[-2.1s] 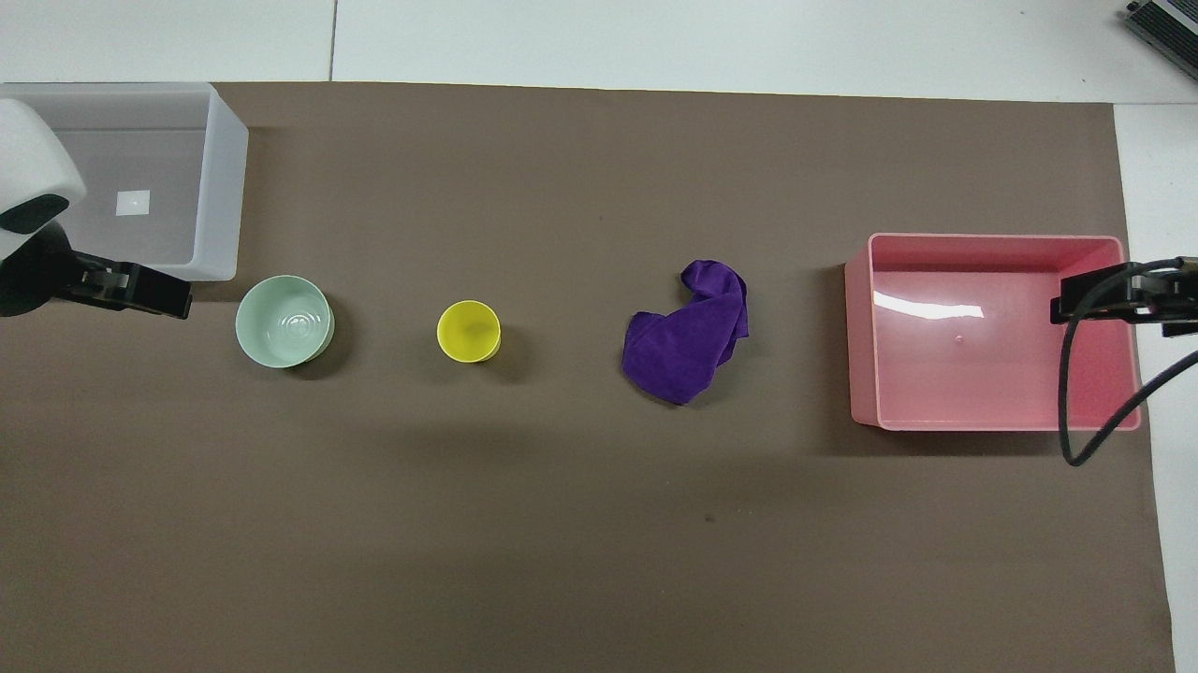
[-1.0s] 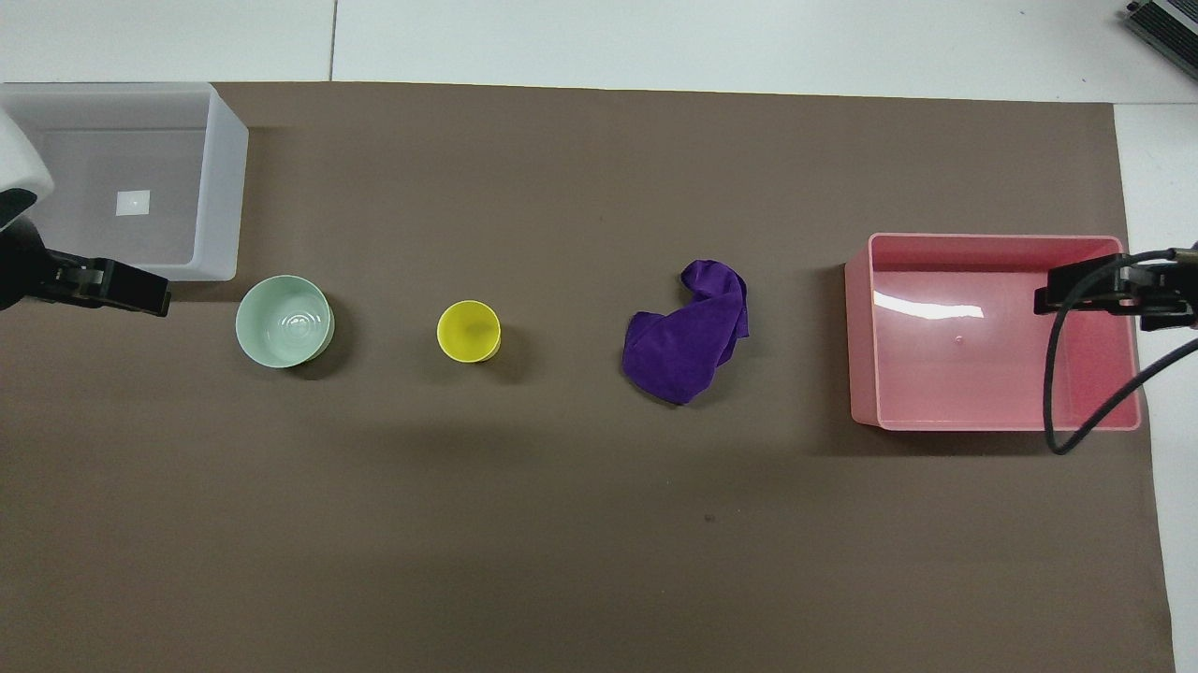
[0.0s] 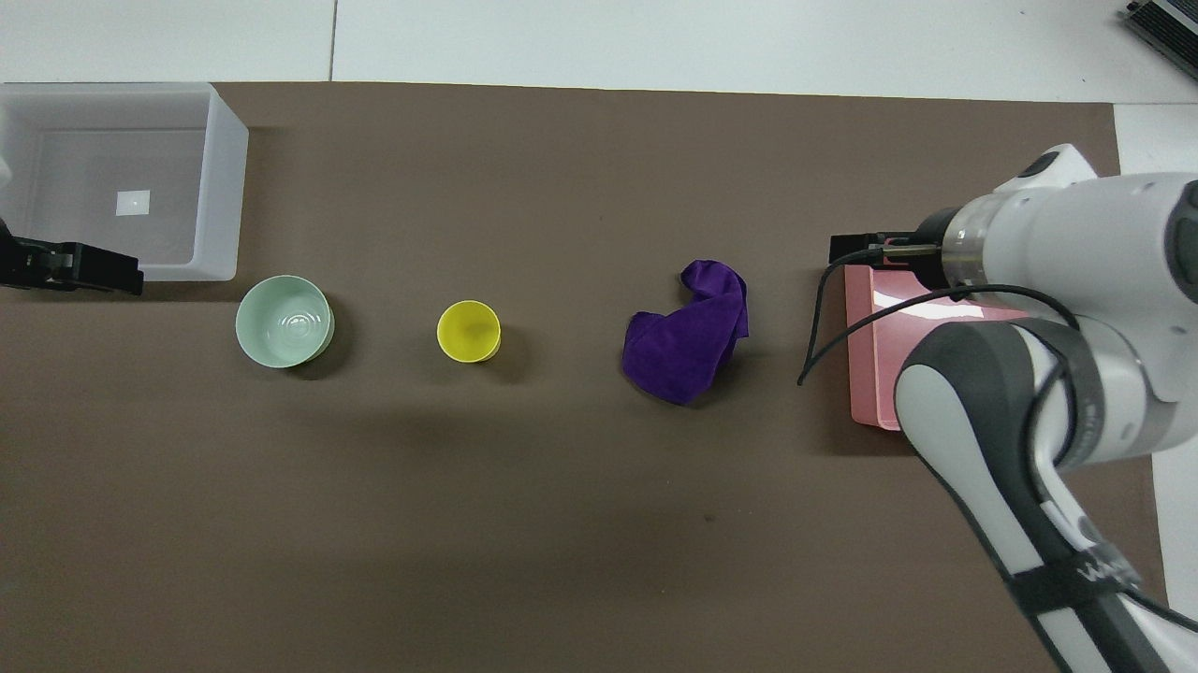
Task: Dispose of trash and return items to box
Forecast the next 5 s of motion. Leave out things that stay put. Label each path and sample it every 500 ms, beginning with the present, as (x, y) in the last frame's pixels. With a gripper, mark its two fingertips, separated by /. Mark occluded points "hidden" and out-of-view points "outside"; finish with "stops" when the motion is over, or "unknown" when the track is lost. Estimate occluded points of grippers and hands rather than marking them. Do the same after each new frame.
pale green bowl: (285, 322) (285, 322) (285, 322) (285, 322) (285, 322) (285, 322) (285, 322) (274, 309) (203, 244) (110, 159) (118, 165)
purple cloth: (687, 335) (687, 335) (687, 335) (687, 335) (687, 333) (707, 331) (791, 318) (924, 301) (1028, 304) (1057, 323) (1004, 343)
robot's left gripper: (132, 285)/(28, 281) (139, 276)/(41, 271) (146, 262)/(59, 253) (194, 278)/(117, 269) (219, 295)/(145, 285) (238, 318)/(168, 309) (271, 332)/(218, 329) (241, 316)/(239, 316) (141, 237)/(139, 237) (54, 165)/(52, 165) (64, 173)/(62, 174)
robot's right gripper: (915, 253)/(837, 250) (811, 258)/(742, 259) (746, 284)/(681, 287) (734, 313)/(672, 318) (716, 318)/(688, 321) (719, 318)/(715, 318) (811, 302)/(806, 301) (948, 278)/(942, 278) (1077, 282)/(1072, 283) (1085, 303)/(1080, 304) (1026, 328)/(1022, 328)

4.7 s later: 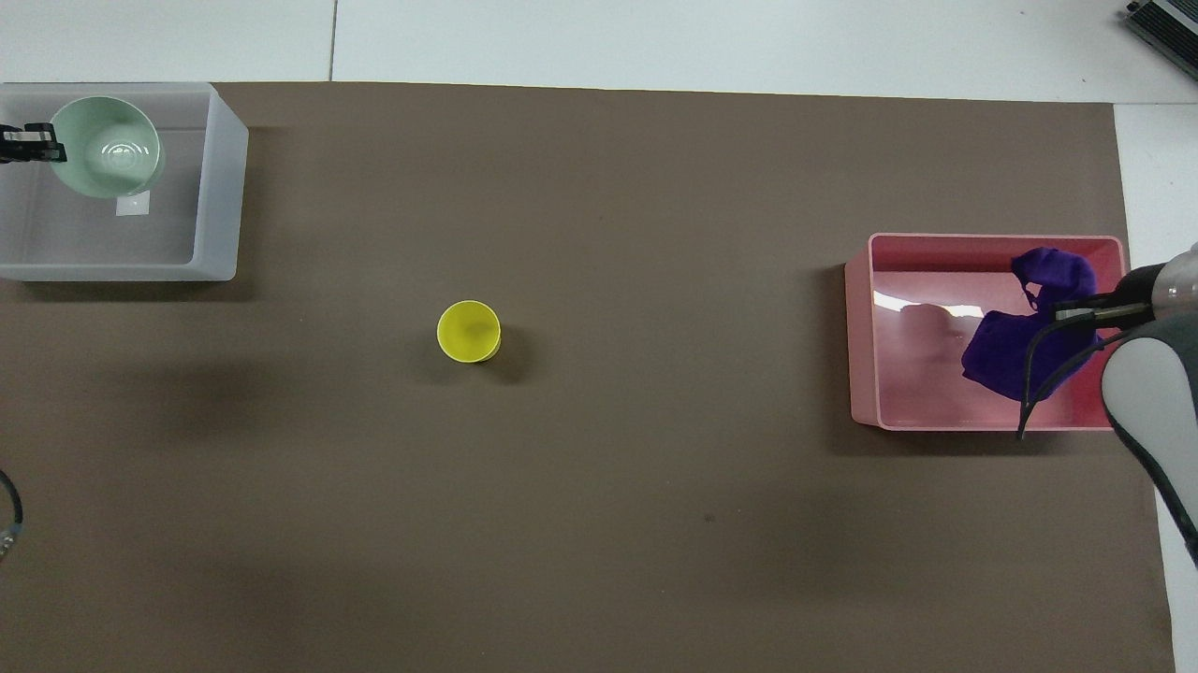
pale green bowl: (107, 148) (125, 176) (130, 190) stops
yellow cup: (470, 331) (470, 331) (470, 331) (470, 331) (470, 331) (470, 331) (471, 336) (419, 287) (288, 220) (142, 179) (86, 175)
purple cloth: (1031, 331) (986, 351) (965, 358) stops
robot's left gripper: (53, 154)/(51, 154) (79, 186)/(77, 187) (94, 189)/(56, 193) (117, 150)/(34, 147) (297, 230)/(221, 220) (440, 307)/(369, 299) (461, 338)/(433, 334) (433, 299)/(430, 299) (259, 215)/(256, 216) (79, 175)/(77, 175) (52, 183)/(49, 183)
robot's right gripper: (1061, 312)/(1056, 313) (1008, 335)/(1004, 335) (996, 339)/(968, 338) (994, 315)/(926, 313) (989, 309)/(914, 305) (1082, 303)/(990, 301) (1154, 330)/(1057, 326) (1184, 327)/(1082, 323) (1169, 314)/(1064, 314) (1196, 321)/(1092, 317) (1192, 329)/(1089, 324)

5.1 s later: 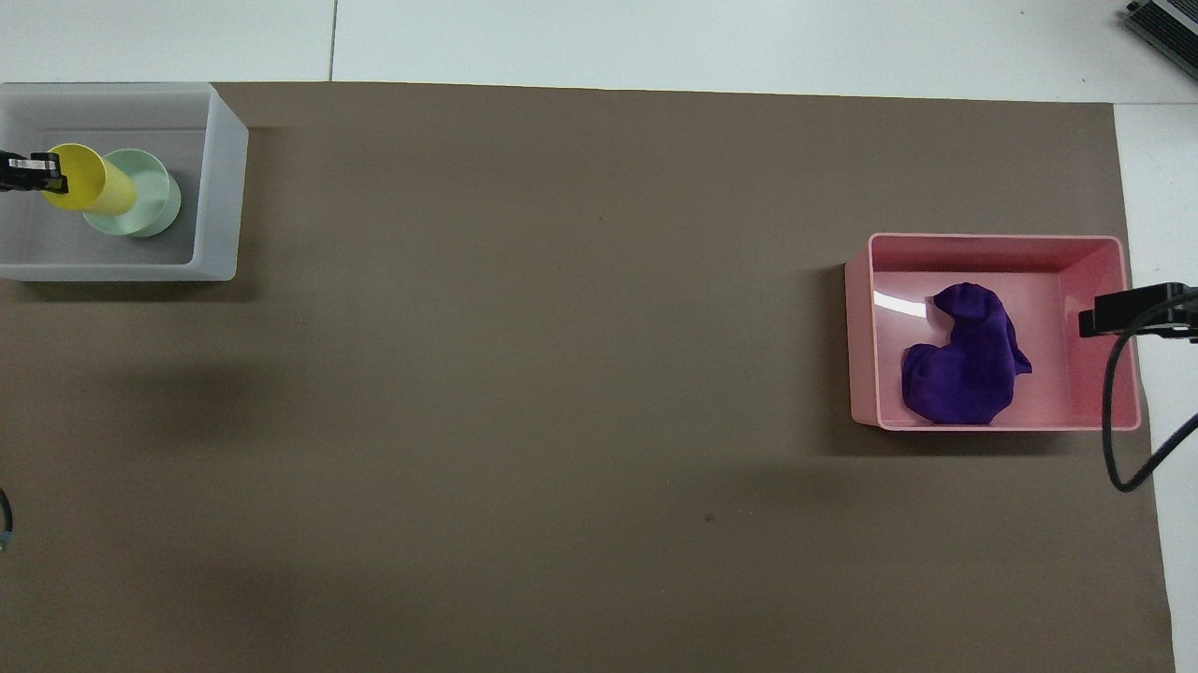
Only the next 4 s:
yellow cup: (88, 179) (101, 187) (110, 192) (116, 200) (116, 200) (116, 200) hidden (116, 200) (116, 200)
robot's left gripper: (56, 186)/(54, 186) (69, 193)/(66, 193) (78, 197)/(75, 197) (98, 207)/(66, 210) (121, 179)/(46, 178) (222, 203)/(141, 193) (240, 228)/(152, 216) (191, 248)/(93, 237) (183, 293)/(82, 282)

